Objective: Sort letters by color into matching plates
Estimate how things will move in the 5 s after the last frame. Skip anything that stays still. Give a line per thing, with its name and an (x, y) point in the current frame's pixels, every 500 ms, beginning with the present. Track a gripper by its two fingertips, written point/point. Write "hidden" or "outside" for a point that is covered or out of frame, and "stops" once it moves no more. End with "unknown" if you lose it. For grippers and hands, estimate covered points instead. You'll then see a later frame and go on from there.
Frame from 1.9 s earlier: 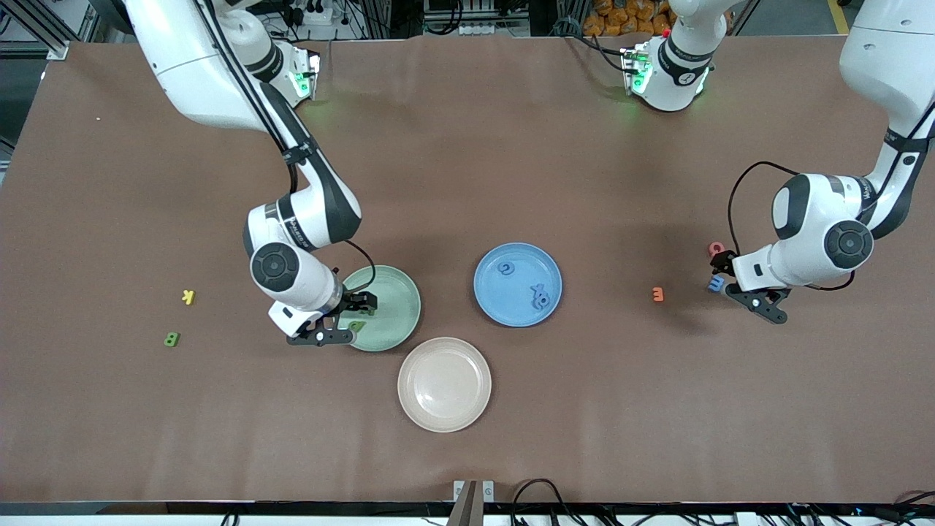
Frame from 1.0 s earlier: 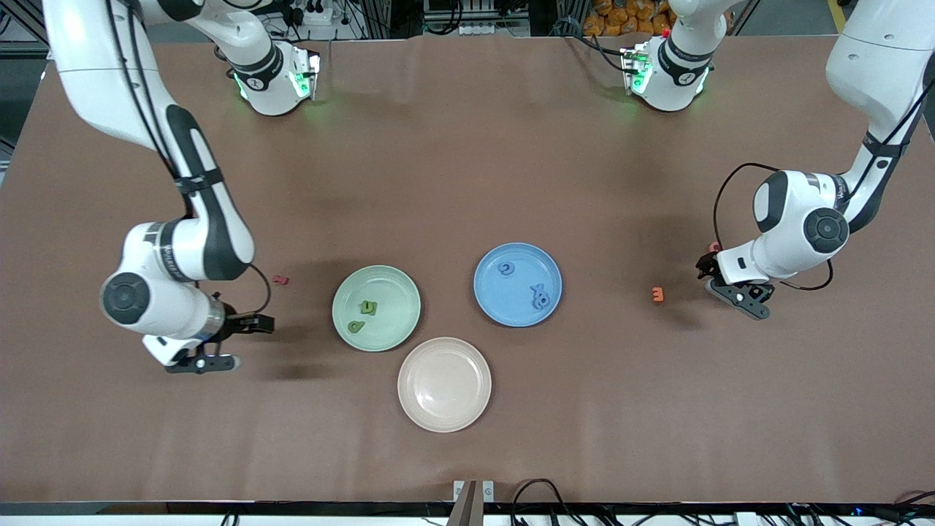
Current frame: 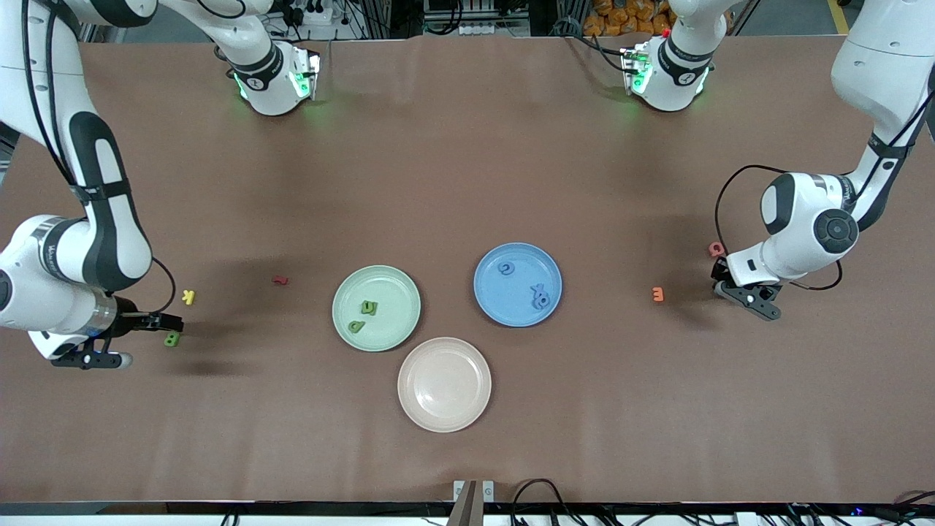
robot's left gripper: (716, 286)/(733, 296) (720, 288)/(730, 294) (709, 295)/(720, 300) (682, 301)/(693, 305) (644, 297)/(655, 299) (604, 284)/(615, 285) (565, 268)/(576, 268) (538, 257)/(550, 257) (529, 255)/(545, 255) (524, 258)/(563, 257) (568, 278)/(608, 276)
robot's right gripper: (140, 326)/(180, 327) (128, 332)/(167, 334) (130, 340)/(169, 343) (140, 341)/(178, 344) (147, 341)/(183, 344) (156, 341)/(183, 342) (165, 341)/(178, 342) (167, 341)/(178, 342) (166, 341)/(177, 342) (188, 341)/(199, 344) (241, 342)/(252, 345)

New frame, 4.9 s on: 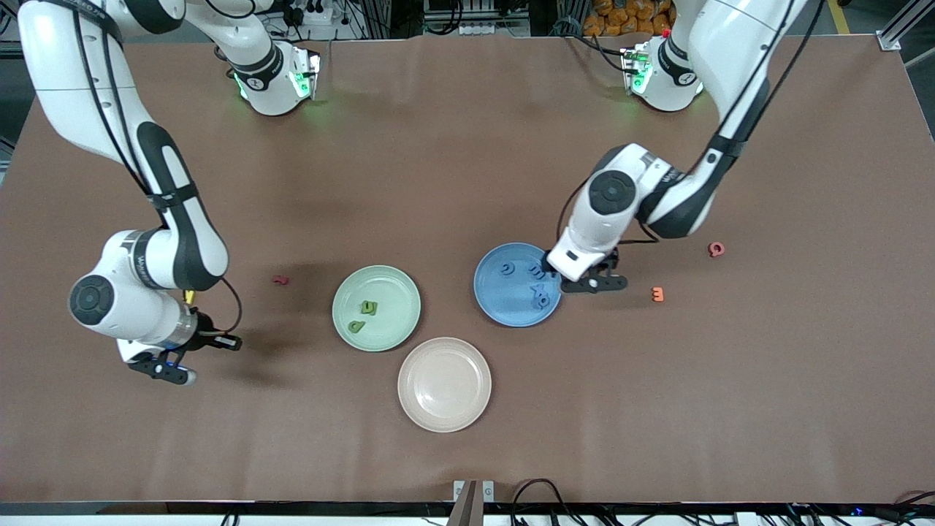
robot's left gripper: (555, 274)/(594, 272) (590, 283)/(630, 280) (619, 273)/(660, 272) (640, 251)/(683, 252) (687, 240)/(732, 243) (730, 237)/(782, 241) (784, 221)/(846, 224) (804, 205)/(868, 207) stops
robot's right gripper: (230, 342)/(240, 346) (290, 330)/(300, 333) (343, 311)/(354, 314) (364, 302)/(375, 306) (342, 302)/(378, 315) (292, 316)/(330, 325) (208, 329)/(247, 336) (147, 329)/(189, 335) (92, 302)/(138, 309) (35, 237)/(89, 244) (16, 178)/(74, 182)

